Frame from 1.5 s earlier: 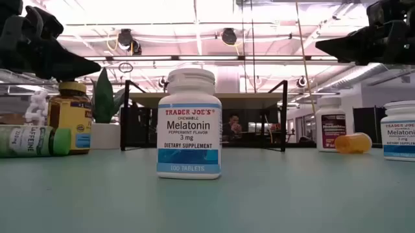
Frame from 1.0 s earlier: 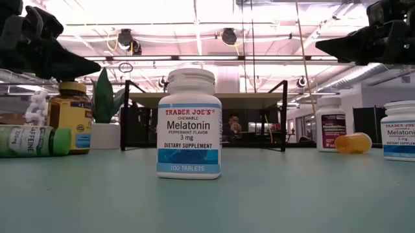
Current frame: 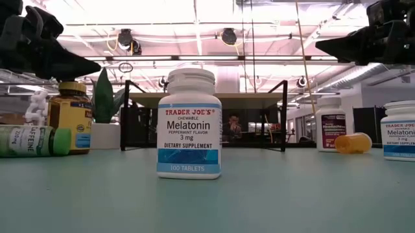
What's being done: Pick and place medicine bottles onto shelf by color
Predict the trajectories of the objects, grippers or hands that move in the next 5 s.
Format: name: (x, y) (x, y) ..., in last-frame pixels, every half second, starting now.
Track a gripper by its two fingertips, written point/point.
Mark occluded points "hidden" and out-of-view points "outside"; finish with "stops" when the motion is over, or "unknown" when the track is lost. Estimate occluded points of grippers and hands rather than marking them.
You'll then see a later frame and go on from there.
robot's left gripper: (100, 69)/(99, 68) (100, 69)/(99, 68) (100, 69)/(99, 68) (100, 69)/(99, 68) (100, 69)/(99, 68) (106, 60)/(105, 59) (102, 21)/(102, 20) (105, 35)/(106, 30) (115, 53)/(120, 49) (118, 75)/(122, 72) (116, 70)/(121, 68)
robot's right gripper: (316, 55)/(316, 55) (316, 55)/(316, 55) (316, 55)/(316, 55) (316, 55)/(316, 55) (316, 51)/(316, 51) (319, 29)/(319, 29) (316, 38)/(317, 40) (313, 50)/(316, 54) (307, 45)/(315, 52) (311, 59)/(318, 61) (324, 87)/(332, 88)

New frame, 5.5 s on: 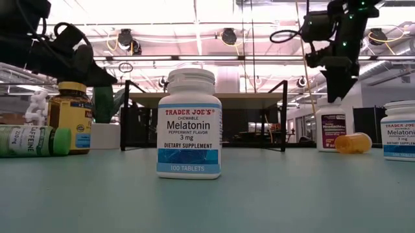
white headache medicine bottle with maroon label: (331, 124) (331, 124) (326, 102) (296, 67) (264, 66) (258, 75) (254, 79) stops
robot's left gripper: (113, 83)/(119, 81) (112, 86)/(118, 83) (112, 91)/(117, 87) (111, 92)/(117, 87) (113, 91)/(118, 87) (113, 91)/(118, 86) (113, 90)/(118, 86) (114, 88)/(119, 84) stops
robot's right gripper: (329, 102)/(337, 103) (327, 106)/(331, 107) (322, 84)/(325, 86) (292, 44)/(296, 46) (258, 63)/(262, 64) (255, 68)/(259, 69) (252, 68)/(257, 69) (252, 67)/(257, 68) (253, 52)/(258, 54) (254, 20)/(258, 28) (311, 67)/(314, 74)

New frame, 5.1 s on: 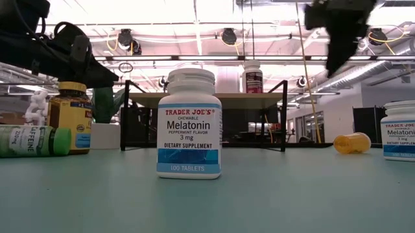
white and blue melatonin bottle: (402, 131) (402, 131) (402, 131) (402, 130) (327, 88) (253, 52) (257, 80) (259, 82) stops
robot's right gripper: (328, 69)/(331, 78) (374, 90)/(386, 98) (386, 97)/(397, 109) (404, 112)/(408, 116) (328, 41)/(327, 53) (253, 46)/(252, 48) (262, 71)/(259, 72) (261, 71)/(258, 72) (264, 66)/(262, 66) (279, 30)/(281, 34) (283, 44)/(283, 56)

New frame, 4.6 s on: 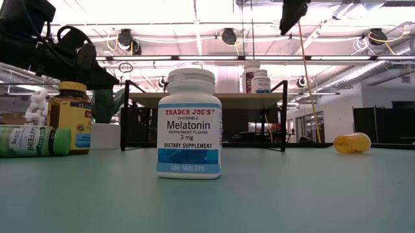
yellow fish oil bottle: (69, 119) (69, 119) (69, 119) (69, 119) (69, 119) (71, 119) (75, 113) (115, 107) (185, 110) (262, 135) (262, 135)
robot's left gripper: (115, 87)/(121, 83) (117, 88)/(121, 83) (112, 56)/(112, 52) (92, 77)/(93, 75) (85, 85)/(90, 79) (80, 101)/(85, 100) (94, 97)/(95, 97) (130, 44)/(128, 37) (190, 11)/(187, 7) (192, 32)/(192, 29) (208, 64)/(209, 57)
robot's right gripper: (281, 31)/(283, 36) (276, 30)/(271, 46) (274, 58)/(264, 73) (268, 55)/(257, 71) (270, 58)/(258, 73) (270, 59)/(258, 73) (270, 59)/(257, 73) (248, 20)/(237, 35) (220, 23)/(211, 50) (251, 84)/(248, 92) (306, 118)/(289, 124)

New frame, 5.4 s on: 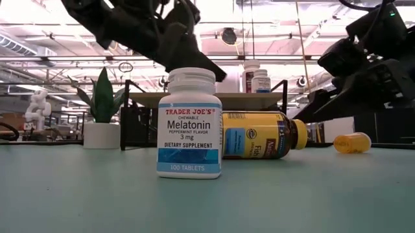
yellow fish oil bottle: (262, 135) (262, 135) (261, 133) (268, 124) (285, 118) (316, 117) (341, 116) (336, 109) (308, 70) (281, 32) (271, 39)
robot's left gripper: (223, 80)/(225, 78) (223, 85)/(223, 84) (222, 87)/(221, 87) (223, 84)/(225, 82) (228, 79)/(230, 73) (223, 86)/(224, 83) (221, 89)/(221, 86) (217, 88)/(222, 90) (215, 91)/(222, 92) (216, 90)/(223, 91) (214, 92)/(220, 94)
robot's right gripper: (312, 117)/(293, 123) (301, 136)/(285, 136) (292, 136)/(283, 136) (296, 103)/(287, 109) (293, 71)/(286, 78) (281, 64)/(278, 68) (307, 45)/(301, 52) (338, 72)/(321, 83) (335, 81)/(323, 88) outside/(282, 8) (243, 25)/(240, 32)

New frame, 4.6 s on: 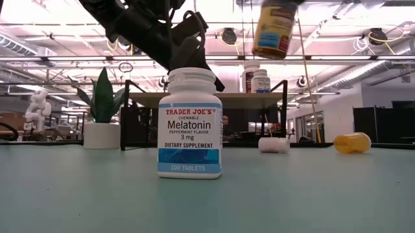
yellow fish oil bottle: (276, 24) (270, 43) (265, 62) (264, 66) stops
robot's left gripper: (216, 89)/(223, 90) (212, 95)/(218, 97) (211, 96)/(216, 99) (211, 97)/(216, 99) (211, 97)/(216, 99) (211, 96)/(216, 100) (211, 95)/(215, 100) (212, 93)/(218, 97) (212, 79)/(219, 79) (194, 76)/(199, 76) (164, 74)/(172, 76)
robot's right gripper: outside/(270, 2) (244, 33)/(242, 39) (255, 42)/(254, 48) (255, 50)/(254, 55) (256, 50)/(254, 55) (255, 49)/(253, 56) (262, 20)/(259, 28) (272, 18)/(265, 27) (279, 35)/(269, 44) (280, 62)/(271, 69) (290, 78)/(280, 87)

